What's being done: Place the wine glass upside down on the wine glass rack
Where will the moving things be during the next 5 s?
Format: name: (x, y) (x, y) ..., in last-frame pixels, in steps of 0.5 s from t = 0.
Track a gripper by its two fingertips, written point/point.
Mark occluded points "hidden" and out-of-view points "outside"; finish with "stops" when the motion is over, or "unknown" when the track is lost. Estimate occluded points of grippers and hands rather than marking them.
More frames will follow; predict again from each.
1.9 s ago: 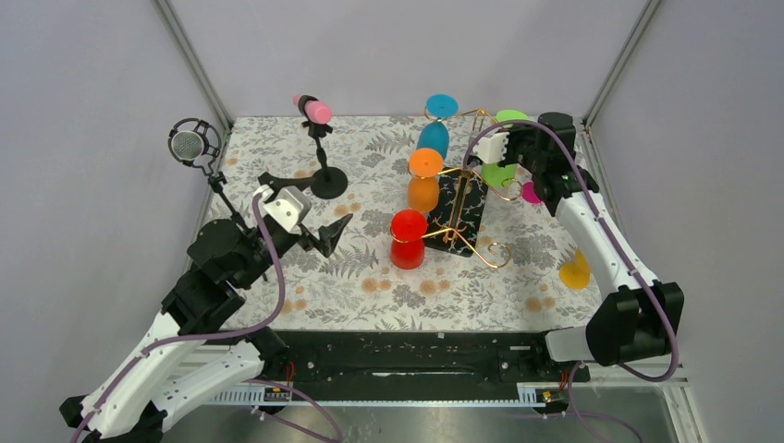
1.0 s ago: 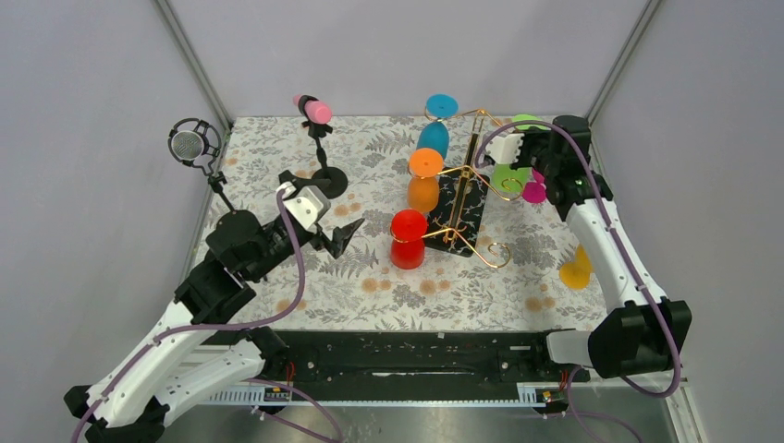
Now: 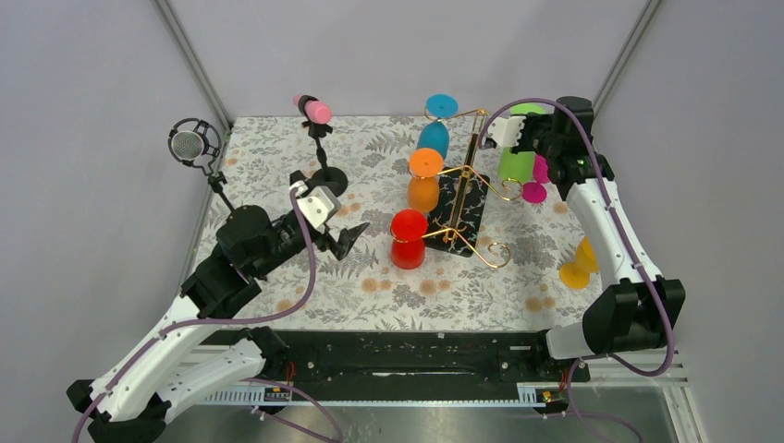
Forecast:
magenta wine glass: (545, 170) (545, 170) (545, 170) (545, 170) (545, 170) (545, 170) (545, 170) (545, 170) (545, 164) (571, 129) (541, 98)
robot's left gripper: (339, 185)/(369, 222) (339, 185)/(369, 222) (340, 186)/(370, 223) (341, 189)/(369, 227) (338, 193)/(367, 230) (332, 191)/(365, 223) (322, 190)/(359, 215) (319, 191)/(356, 215) (320, 192)/(357, 216) (329, 195)/(364, 221) (335, 175)/(370, 205)
robot's right gripper: (529, 117)/(530, 114) (523, 129)/(525, 121) (520, 135)/(525, 120) (508, 141)/(516, 122) (493, 120)/(508, 101) (581, 62)/(608, 64) (575, 136)/(591, 148) (562, 152)/(575, 162) (568, 165)/(568, 165) (597, 133)/(597, 133) (582, 75)/(582, 75)

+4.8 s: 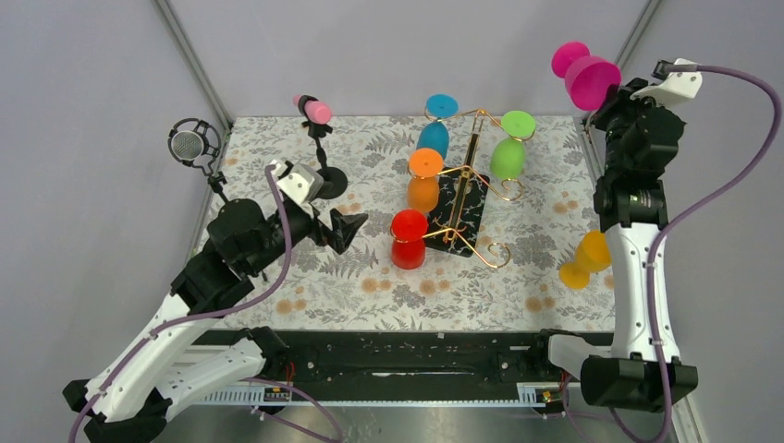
magenta wine glass: (587, 76) (437, 146) (422, 189) (415, 192) (404, 193) (396, 200) (387, 201) (378, 195) (377, 194) (391, 180) (486, 164)
robot's left gripper: (334, 185)/(368, 213) (339, 165)/(374, 197) (349, 161)/(374, 184) (368, 174)/(369, 175) (356, 160)/(357, 161) (370, 174)/(371, 175) (377, 174)/(377, 175) (373, 174)/(373, 175) (372, 175)/(372, 176) (365, 153)/(371, 183) (329, 136)/(364, 178)
robot's right gripper: (612, 86)/(612, 86) (472, 132)/(472, 132) (455, 169)/(455, 169) (451, 177)/(452, 175) (473, 208)/(483, 184) (456, 131)/(456, 134) (411, 150)/(412, 157) (401, 160)/(404, 167) (387, 172)/(389, 175) (395, 166)/(395, 166) (528, 132)/(528, 132)

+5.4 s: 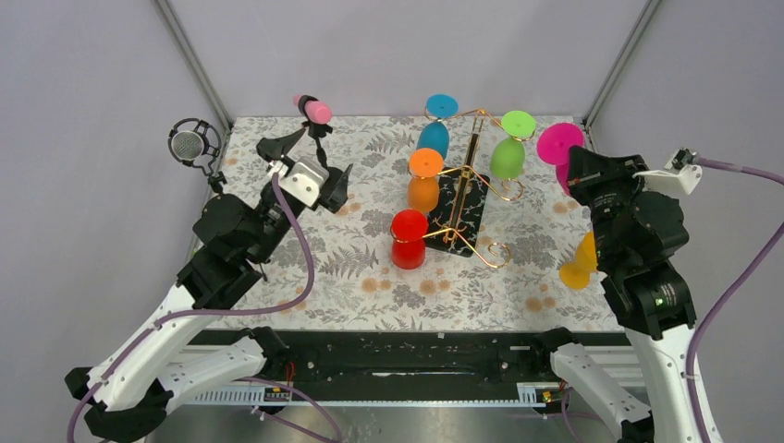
magenta wine glass: (566, 159) (560, 169) (528, 172) (508, 174) (495, 190) (502, 196) (516, 199) (520, 197) (515, 201) (506, 201) (502, 201)
robot's left gripper: (306, 130)/(351, 162) (306, 161)/(349, 189) (311, 165)/(352, 193) (316, 164)/(357, 191) (321, 164)/(360, 193) stops
robot's right gripper: (574, 146)/(574, 146) (570, 158)/(570, 158) (535, 152)/(535, 152) (518, 157)/(518, 157) (507, 172)/(507, 172) (510, 179)/(510, 179) (522, 184)/(522, 184) (531, 180)/(531, 180) (523, 175)/(524, 177) (524, 170)/(529, 180) (546, 174)/(559, 188)

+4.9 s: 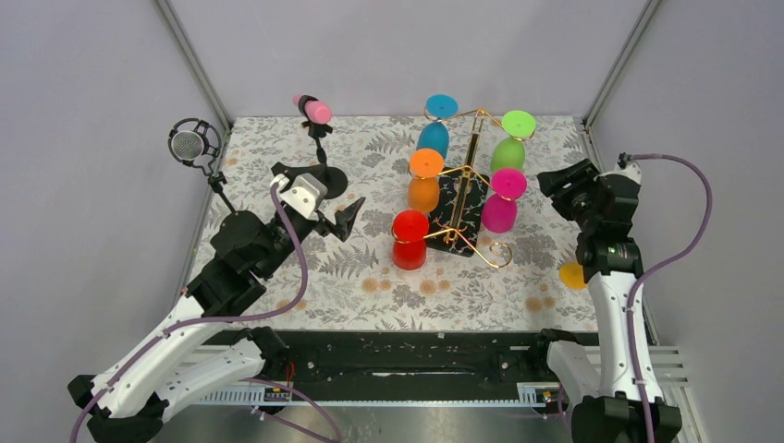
yellow wine glass: (588, 258) (588, 258) (587, 258) (584, 257) (592, 220) (592, 156) (493, 155) (440, 170) (450, 169) (435, 169) (409, 166)
robot's left gripper: (326, 165)/(365, 196) (347, 165)/(381, 198) (378, 157)/(408, 193) (380, 156)/(410, 190) (370, 153)/(402, 188) (356, 145)/(391, 182) (365, 132)/(401, 171) (373, 138)/(402, 170) (376, 140)/(402, 168) (384, 148)/(385, 149) (359, 131)/(360, 132)
robot's right gripper: (541, 174)/(553, 187) (572, 208)/(594, 224) (576, 229)/(598, 246) (579, 239)/(582, 241) (604, 225)/(604, 225) (605, 164)/(605, 164) (514, 156)/(514, 156) (454, 169)/(454, 169) (464, 180)/(464, 180) (449, 189)/(449, 189) (485, 202)/(492, 193)

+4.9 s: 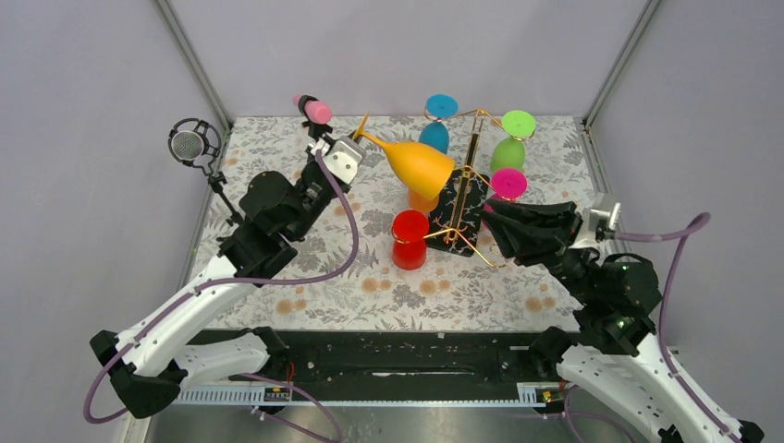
yellow wine glass: (410, 162) (401, 202) (390, 204) (383, 200) (382, 199) (380, 196) (394, 184) (409, 172) (458, 168) (542, 193) (536, 229)
robot's left gripper: (360, 131)/(361, 132) (373, 164)/(374, 165) (382, 181)/(382, 182) (379, 176)/(379, 176) (378, 178)/(378, 178) (377, 174)/(376, 175) (380, 173)/(380, 174) (376, 162)/(378, 176) (342, 124)/(379, 162) (323, 107)/(372, 138) (332, 112)/(378, 143)
robot's right gripper: (479, 207)/(485, 197) (472, 157)/(477, 156) (414, 156)/(417, 158) (400, 168)/(403, 171) (400, 171)/(403, 173) (397, 174)/(401, 177) (389, 178)/(390, 179) (390, 176)/(390, 176) (462, 154)/(462, 154) (557, 201)/(557, 201) (532, 231)/(532, 231)

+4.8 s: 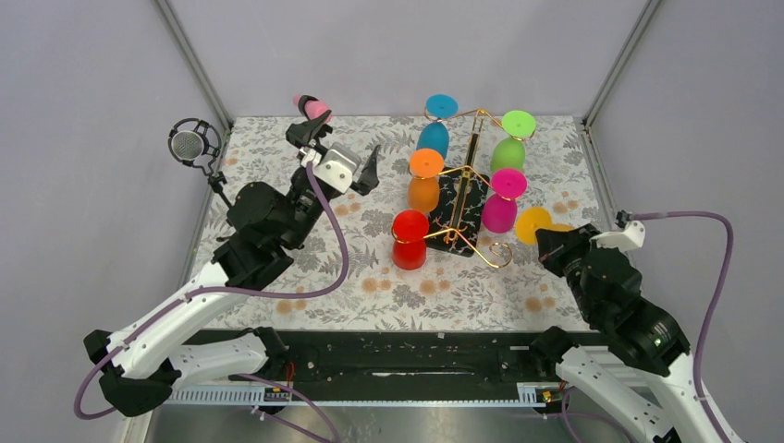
yellow wine glass: (545, 229) (516, 230) (490, 231) (478, 242) (481, 249) (492, 254) (503, 259) (505, 257) (501, 256) (500, 265) (496, 268)
robot's right gripper: (539, 230)/(539, 230) (515, 228)/(515, 228) (492, 223)/(492, 223) (477, 235)/(477, 235) (481, 244)/(481, 244) (487, 253)/(487, 253) (501, 256)/(501, 256) (509, 253)/(509, 253) (500, 244)/(500, 244) (501, 243)/(506, 246) (515, 236)/(524, 242)

